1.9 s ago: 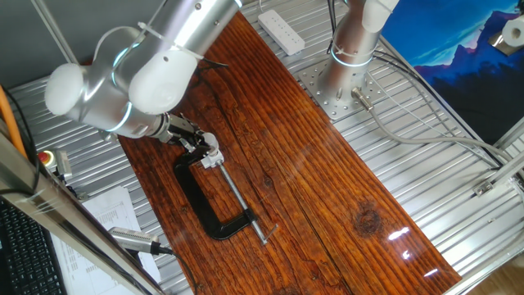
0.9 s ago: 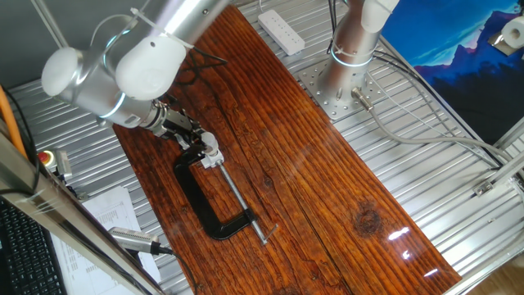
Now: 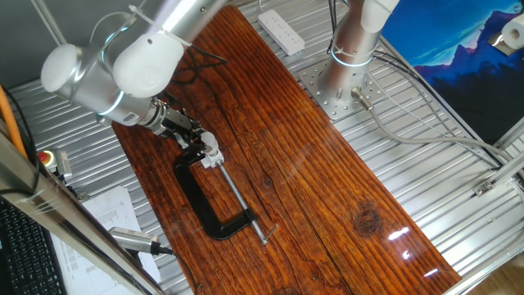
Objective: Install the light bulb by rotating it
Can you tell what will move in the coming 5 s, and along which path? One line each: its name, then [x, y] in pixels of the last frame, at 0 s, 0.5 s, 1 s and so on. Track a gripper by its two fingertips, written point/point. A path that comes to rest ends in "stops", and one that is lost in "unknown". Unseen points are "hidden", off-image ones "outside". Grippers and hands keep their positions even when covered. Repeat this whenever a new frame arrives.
gripper: [208, 147]/[205, 135] [207, 149]/[202, 131] [207, 149]/[200, 128] [207, 144]/[196, 125] [208, 135]/[191, 123] [209, 127]/[187, 121] [209, 122]/[184, 121] [204, 125]/[178, 126] [202, 127]/[177, 130] [201, 127]/[178, 131] [200, 131]/[184, 134]

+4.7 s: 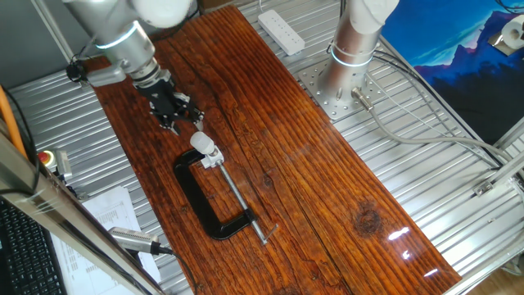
gripper: [201, 127]/[178, 131] [200, 131]/[184, 134] [203, 134]/[186, 138] [204, 137]/[188, 140] [206, 136]/[190, 140] [207, 137]/[191, 140] stops

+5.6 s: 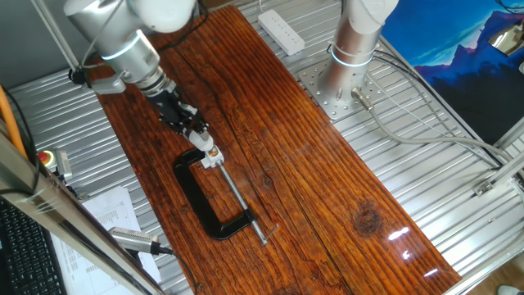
gripper: [205, 137]/[193, 137] [205, 136]/[192, 133] [208, 138]/[195, 132] [208, 140]/[196, 132] [207, 142]/[196, 133] [208, 144]/[198, 134] [212, 144]/[202, 135] [212, 144]/[203, 134] [213, 145]/[202, 136] [214, 144]/[201, 137] [217, 143]/[202, 140]

